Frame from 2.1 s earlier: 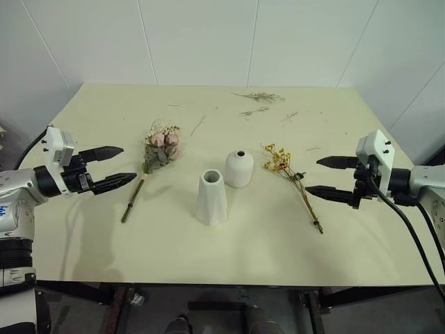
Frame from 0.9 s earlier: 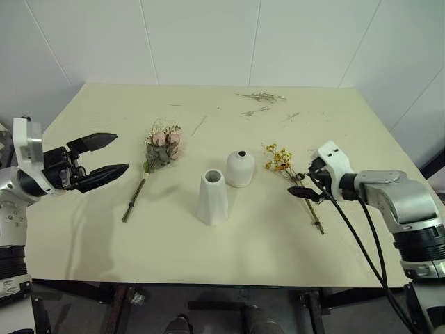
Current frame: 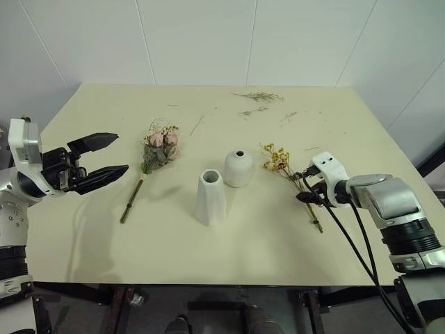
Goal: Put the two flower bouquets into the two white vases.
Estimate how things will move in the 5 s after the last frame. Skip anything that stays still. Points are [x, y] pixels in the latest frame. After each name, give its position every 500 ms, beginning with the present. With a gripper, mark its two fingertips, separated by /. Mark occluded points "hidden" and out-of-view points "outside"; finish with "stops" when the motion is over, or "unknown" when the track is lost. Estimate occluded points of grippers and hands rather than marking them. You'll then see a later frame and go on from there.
yellow flower bouquet: [287, 174] [286, 134] [276, 87] [239, 58] [219, 63] [218, 66] [222, 63] [225, 69] [224, 82] [222, 100] [218, 114]
left gripper: [119, 136]/[129, 166] [118, 135]/[128, 166] [118, 134]/[129, 165] [123, 133]/[133, 165] [124, 136]/[134, 166] [124, 138]/[134, 168] [124, 138]/[134, 168] [124, 137]/[134, 167] [124, 137]/[134, 167] [125, 137]/[135, 166] [129, 137]/[138, 167]
right gripper: [308, 189]/[296, 197] [300, 157]/[296, 160] [288, 117]/[285, 120] [249, 96]/[246, 99] [227, 102]/[223, 104] [226, 105]/[222, 107] [228, 103]/[224, 105] [230, 106]/[227, 109] [231, 116]/[227, 118] [230, 132]/[227, 134] [231, 139]/[225, 143]

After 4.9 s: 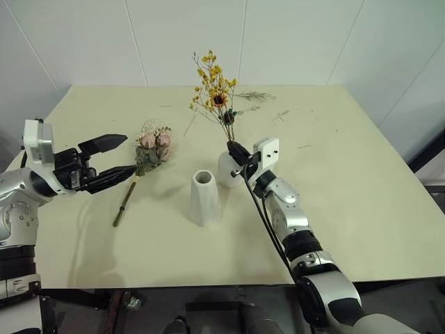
yellow flower bouquet: [220, 110] [209, 128] [211, 128] [214, 128] [218, 128] [219, 128] [219, 128] [219, 128] [219, 128] [221, 128] [224, 128]
pink rose bouquet: [152, 160] [152, 160] [152, 160] [152, 160] [152, 160] [152, 160] [152, 160] [152, 141] [151, 93] [154, 51] [166, 33]
left gripper: [128, 137]/[138, 166] [131, 138]/[141, 168] [131, 138]/[143, 167] [133, 151]/[149, 171] [135, 166]/[157, 177] [138, 174]/[160, 181] [142, 177]/[155, 182] [145, 166]/[149, 169] [147, 130]/[150, 133] [167, 97]/[171, 99] [192, 81]/[195, 84]
right gripper: [231, 141]/[227, 143] [234, 135]/[217, 145] [248, 137]/[226, 156] [259, 145]/[244, 171] [268, 152]/[260, 184] [275, 149]/[268, 181] [277, 148]/[269, 180] [279, 149]/[271, 181] [282, 152]/[275, 185] [284, 158]/[278, 191] [287, 159]/[280, 192]

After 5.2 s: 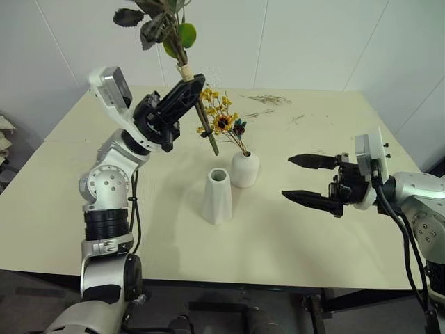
pink rose bouquet: [170, 26] [187, 54] [200, 70] [214, 86] [217, 87] [223, 86] [230, 85] [231, 90] [231, 106] [236, 122] [243, 136]
left gripper: [202, 74]/[205, 78] [210, 102]/[214, 105] [219, 120]/[221, 124] [226, 137]/[228, 141] [227, 138]/[229, 142] [232, 137]/[234, 142] [236, 137]/[238, 141] [235, 141]/[237, 146] [231, 154]/[233, 159] [226, 160]/[230, 173] [219, 151]/[225, 180]

